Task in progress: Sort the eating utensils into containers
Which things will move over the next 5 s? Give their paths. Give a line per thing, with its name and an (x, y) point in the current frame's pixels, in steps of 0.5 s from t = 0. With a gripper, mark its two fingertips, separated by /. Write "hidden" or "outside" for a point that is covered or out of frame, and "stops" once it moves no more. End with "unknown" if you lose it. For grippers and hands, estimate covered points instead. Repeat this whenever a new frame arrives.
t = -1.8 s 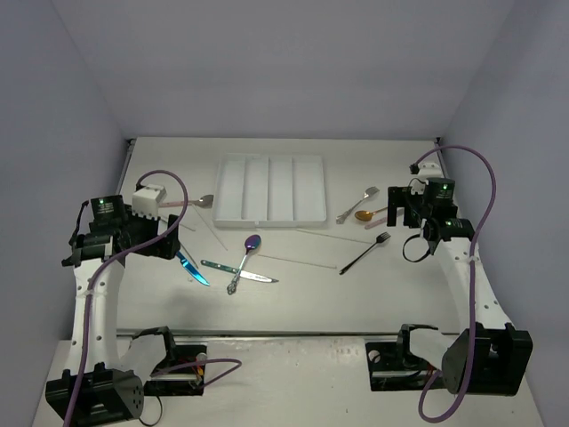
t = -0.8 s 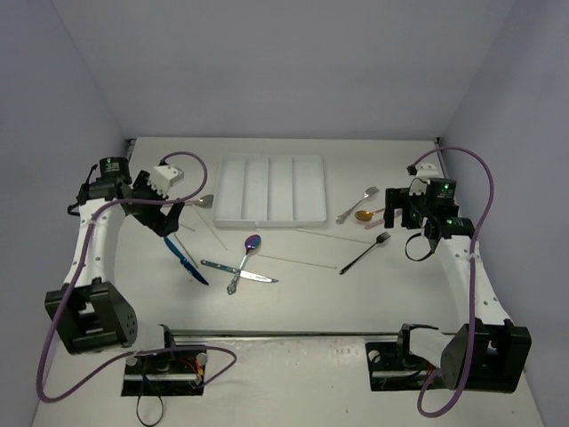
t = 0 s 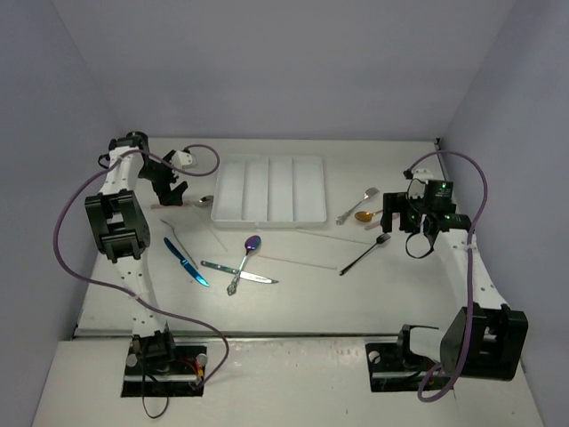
pink-handled silver spoon: (185, 204) (185, 203) (185, 202) (180, 194) (173, 171) (192, 159) (223, 177) (228, 182) (232, 187) stops
robot's left gripper: (175, 184)/(181, 204) (179, 196)/(183, 213) (176, 201)/(178, 209) (172, 203)/(172, 205) (160, 177)/(161, 179) (181, 164)/(184, 165) (220, 185)/(223, 186) (225, 193)/(228, 193) (222, 190)/(238, 189) (220, 212)/(238, 214) (237, 256)/(252, 261)

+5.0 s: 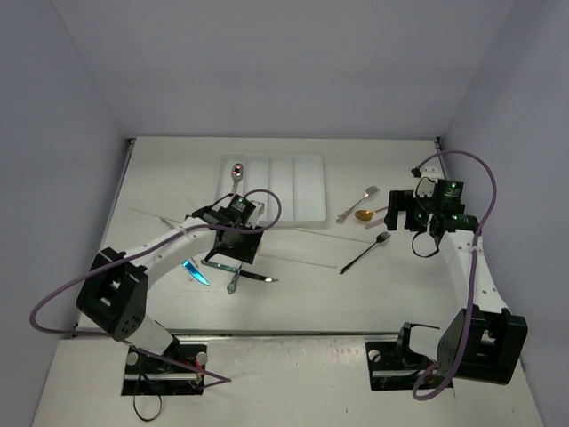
iridescent purple spoon: (244, 262) (248, 263) (251, 234) (241, 192) (231, 172) (228, 180) stops
robot's left gripper: (233, 255)/(249, 260) (243, 262)/(252, 265) (249, 254)/(251, 255) (231, 173)/(234, 174) (231, 171)/(233, 172) (227, 178)/(236, 178) (217, 161)/(237, 161) (218, 180)/(236, 189) (232, 194)/(247, 205) stops
robot's right gripper: (385, 220)/(417, 218) (388, 219)/(420, 219) (388, 219)/(419, 219) (387, 219)/(418, 219) (389, 219)/(420, 219) (389, 219)/(420, 219) (395, 219)/(423, 220) (408, 197)/(427, 185) (398, 210)/(400, 198) (386, 208)/(386, 197) (376, 210)/(376, 207)

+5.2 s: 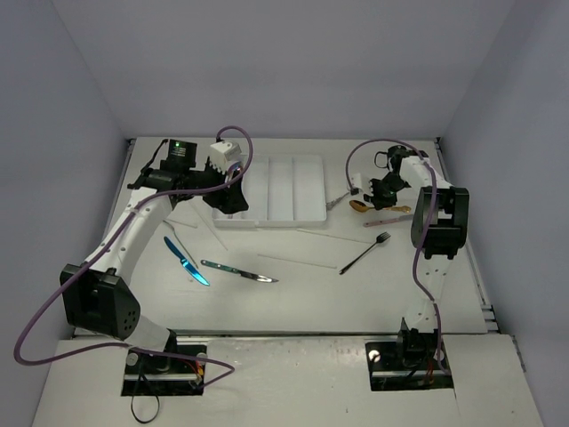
gold spoon: (378, 207) (373, 210) (340, 188) (296, 166) (246, 157) (239, 176) (234, 174) (236, 189) stops
robot's left gripper: (232, 196)/(248, 206) (231, 197)/(247, 206) (188, 178)/(213, 180) (167, 178)/(191, 170) (165, 186)/(190, 177) (165, 192)/(189, 183) (162, 192)/(187, 183) (161, 193)/(186, 183) stops
robot's right gripper: (375, 210)/(375, 209) (373, 216)/(373, 214) (366, 162)/(366, 160) (288, 169)/(289, 169) (245, 160)/(247, 160) (237, 178)/(239, 178) (231, 175)/(233, 175) (223, 174)/(235, 178) (325, 118)/(339, 125) (356, 168)/(371, 177) (352, 190)/(365, 199)

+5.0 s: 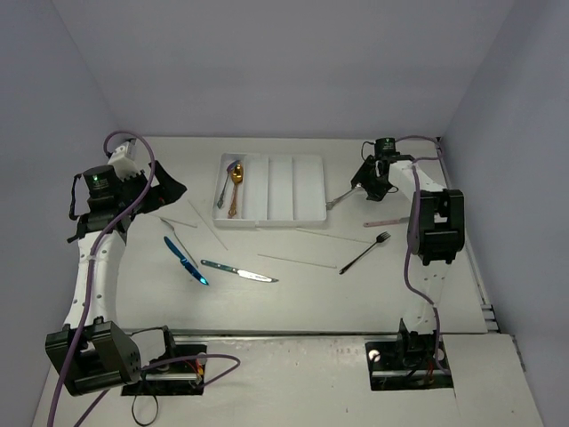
ornate silver fork: (349, 193) (349, 193) (357, 193) (333, 183) (300, 174) (297, 184) (310, 191) stops
robot's right gripper: (353, 189)/(366, 198) (344, 187)/(353, 193) (356, 193)/(357, 194) (346, 181)/(348, 181) (292, 164)/(294, 164) (294, 183)/(296, 183) (302, 186)/(316, 187) (344, 183)/(356, 186) (356, 225)/(369, 231) (358, 235)/(370, 240) (361, 240)/(374, 246)

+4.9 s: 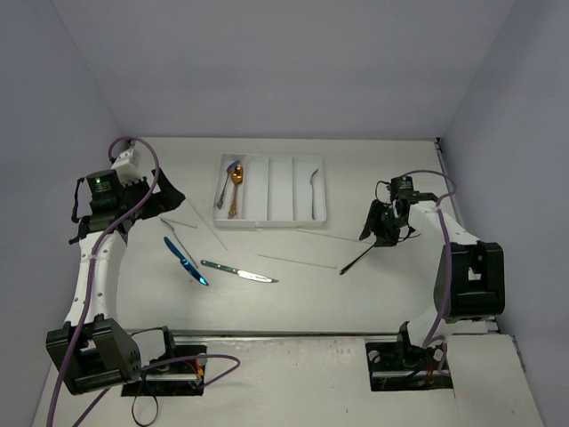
black fork: (366, 252) (363, 250) (363, 254) (334, 201) (310, 174) (303, 186) (302, 191) stops
robot's left gripper: (157, 204)/(184, 195) (157, 204)/(183, 196) (156, 205)/(183, 197) (157, 206)/(183, 197) (156, 208)/(183, 202) (155, 208)/(183, 202) (152, 214)/(180, 207) (155, 227)/(183, 221) (164, 253)/(188, 243) (183, 252)/(202, 246) (184, 253)/(202, 247)
robot's right gripper: (361, 239)/(373, 244) (361, 244)/(372, 249) (364, 247)/(366, 248) (351, 190)/(353, 190) (300, 176)/(302, 176) (300, 176)/(301, 176) (301, 192)/(305, 192) (298, 194)/(305, 195) (322, 167)/(338, 167) (347, 185)/(362, 186) (347, 188)/(361, 188)

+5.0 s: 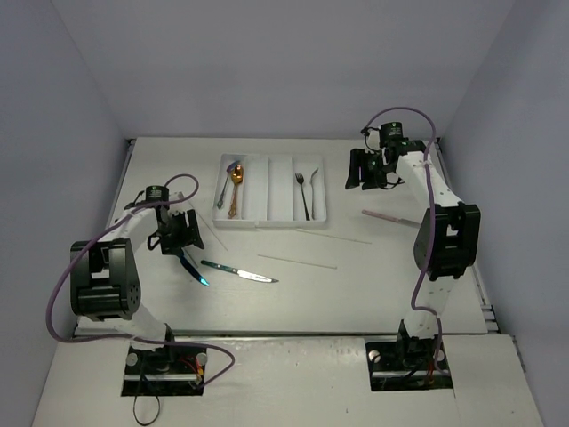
iridescent fork: (179, 242) (181, 240) (182, 240) (181, 240) (203, 219) (259, 182) (299, 178) (308, 189) stops
robot's left gripper: (184, 253)/(202, 247) (186, 250)/(198, 245) (186, 249)/(190, 247) (182, 254)/(184, 253) (188, 234)/(190, 234) (250, 186)/(251, 186) (298, 188)/(299, 188) (304, 189)/(307, 189) (277, 171)/(297, 175) (165, 180)/(179, 200) (175, 271)/(161, 292)
robot's right gripper: (347, 187)/(361, 188) (348, 189)/(362, 190) (350, 190)/(363, 191) (353, 185)/(365, 186) (351, 185)/(363, 186) (349, 195)/(373, 193) (372, 208)/(400, 204) stops

